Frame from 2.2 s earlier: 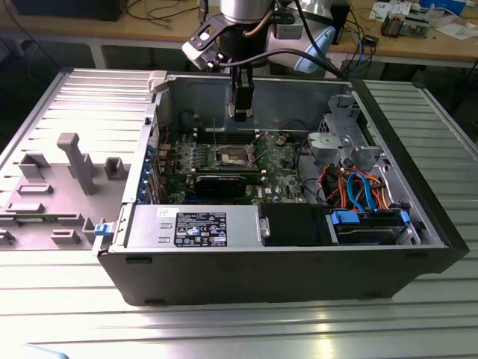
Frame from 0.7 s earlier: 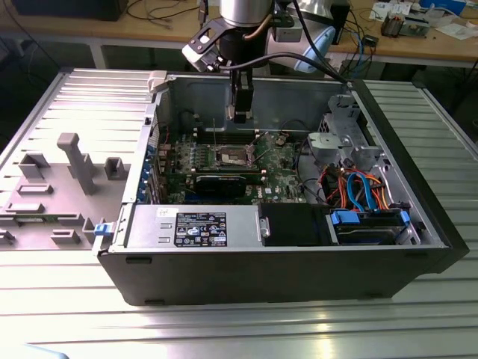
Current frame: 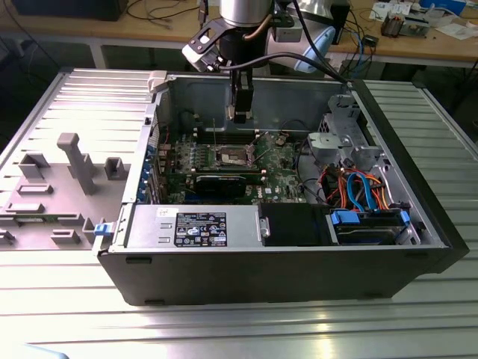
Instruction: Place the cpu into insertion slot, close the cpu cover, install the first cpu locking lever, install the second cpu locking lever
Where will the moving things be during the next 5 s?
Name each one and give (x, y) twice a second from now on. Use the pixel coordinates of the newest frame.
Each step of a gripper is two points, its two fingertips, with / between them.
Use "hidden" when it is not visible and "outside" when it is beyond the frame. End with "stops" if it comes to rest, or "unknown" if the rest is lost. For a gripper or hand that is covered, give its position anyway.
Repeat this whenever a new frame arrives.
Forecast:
cpu chip: (240, 117) (239, 119) (239, 121) (238, 126) (238, 126) (237, 127) (237, 128) (236, 130) (236, 132) (236, 136) (236, 138)
gripper: (239, 122)/(237, 107) (239, 123)/(237, 108) (239, 127)/(237, 112) (238, 131)/(236, 116) (238, 131)/(236, 117) (237, 131)/(236, 117) (237, 131)/(235, 117) (236, 133)/(234, 119) (235, 135)/(234, 121) (236, 139)/(235, 124) (236, 144)/(234, 130)

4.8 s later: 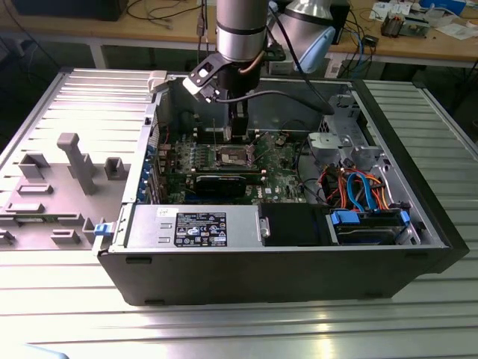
cpu chip: (236, 138) (236, 141) (235, 144) (235, 147) (235, 147) (235, 150) (235, 153) stops
gripper: (236, 142)/(234, 128) (235, 146)/(234, 132) (235, 149)/(234, 135) (235, 153)/(233, 138) (235, 152)/(233, 138) (234, 156)/(233, 142) (234, 159)/(232, 145) (234, 161)/(233, 147) stops

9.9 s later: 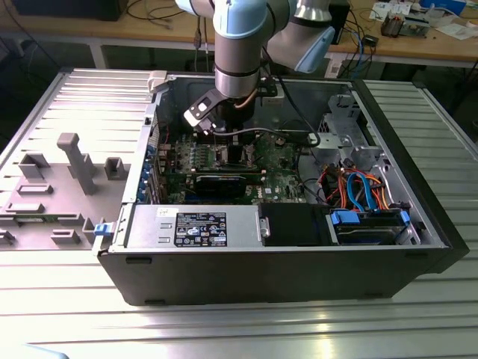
gripper: (233, 165)/(232, 149) (233, 164)/(232, 148) (233, 163)/(232, 147) (233, 164)/(232, 148) (233, 165)/(232, 148) (234, 163)/(233, 144) (234, 154)/(233, 146) (234, 150)/(234, 150) stops

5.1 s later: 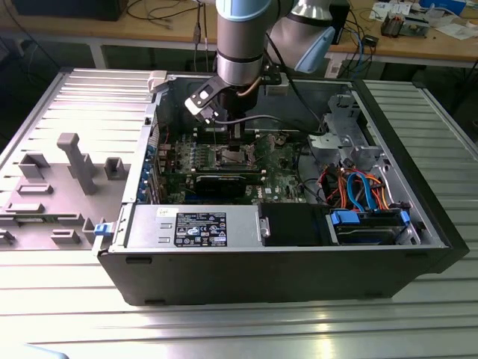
gripper: (234, 149)/(234, 149) (235, 146)/(235, 145) (236, 144)/(236, 143) (236, 139)/(236, 139) (236, 135)/(236, 135) (237, 127)/(237, 126) (239, 127)/(239, 126) (242, 127)/(242, 126) (247, 127)/(247, 126) stops

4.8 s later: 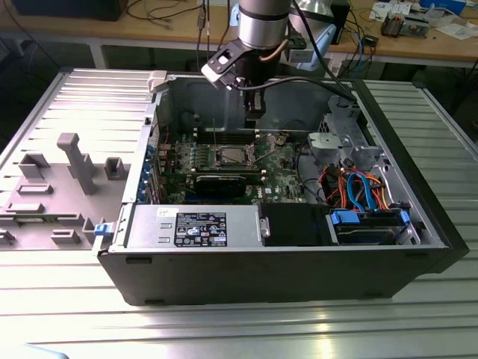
gripper: (249, 127)/(249, 127) (251, 127)/(251, 127) (254, 127)/(254, 127) (256, 127)/(256, 127) (258, 127)/(258, 127) (260, 127)/(260, 127) (263, 127)/(263, 127) (263, 130)/(263, 130) (266, 130)/(266, 130) stops

